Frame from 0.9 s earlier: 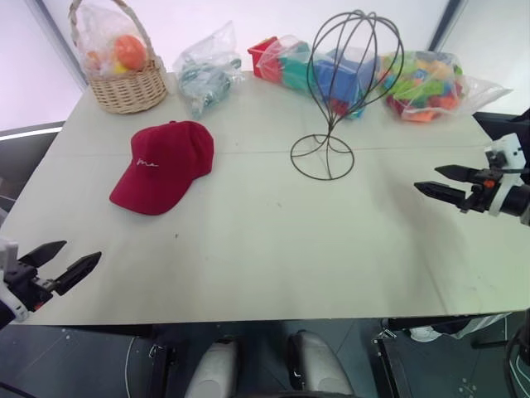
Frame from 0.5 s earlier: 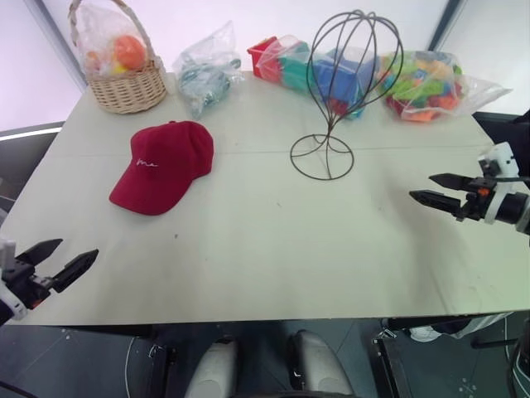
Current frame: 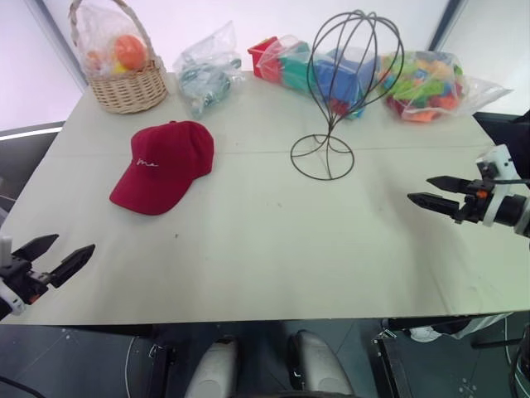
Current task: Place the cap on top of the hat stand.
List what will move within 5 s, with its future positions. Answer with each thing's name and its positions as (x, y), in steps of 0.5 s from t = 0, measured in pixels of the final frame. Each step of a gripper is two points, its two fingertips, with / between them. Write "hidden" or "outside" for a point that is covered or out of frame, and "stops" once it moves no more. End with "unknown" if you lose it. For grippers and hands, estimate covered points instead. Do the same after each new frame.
red baseball cap: (164, 167) (164, 167) (164, 167) (164, 167) (164, 167) (164, 167) (171, 163) (174, 161) (169, 137) (211, 94) (265, 47)
left gripper: (59, 235)/(95, 245) (0, 210)/(42, 221) (0, 186)/(63, 212) (55, 176)/(90, 210) (91, 175)/(106, 206) (120, 176)/(126, 204) (139, 177)/(142, 202) (151, 179)/(150, 190) (149, 159)/(148, 165) (196, 110)/(195, 116) (256, 55)/(255, 61)
right gripper: (426, 180)/(407, 196) (422, 160)/(399, 177) (377, 154)/(367, 191) (368, 147)/(359, 185) (372, 143)/(361, 179) (375, 137)/(362, 173) (374, 139)/(361, 174) (375, 137)/(360, 172) (378, 134)/(362, 169) (421, 118)/(411, 151) (472, 98)/(470, 130)

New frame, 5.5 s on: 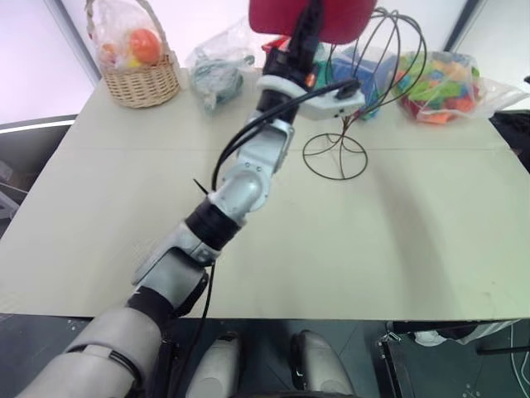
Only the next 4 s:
red baseball cap: (319, 0) (357, 10) (388, 48) (387, 66) (384, 68) (373, 81) (372, 85) (369, 85) (365, 85)
left gripper: (316, 0)/(316, 6) (355, 27)/(353, 33) (381, 81)/(378, 86) (381, 107)/(378, 112) (379, 110)/(377, 115) (389, 104)/(366, 127) (384, 125)/(355, 151) (295, 82)/(296, 103) (185, 21)/(225, 36)
right gripper: (524, 79)/(528, 109) (521, 83)/(528, 114) (521, 85)/(528, 117) (523, 86)/(528, 118) (522, 88)/(504, 121) (520, 90)/(491, 123) (519, 91)/(488, 125) (516, 100)/(486, 130) (512, 112)/(484, 136)

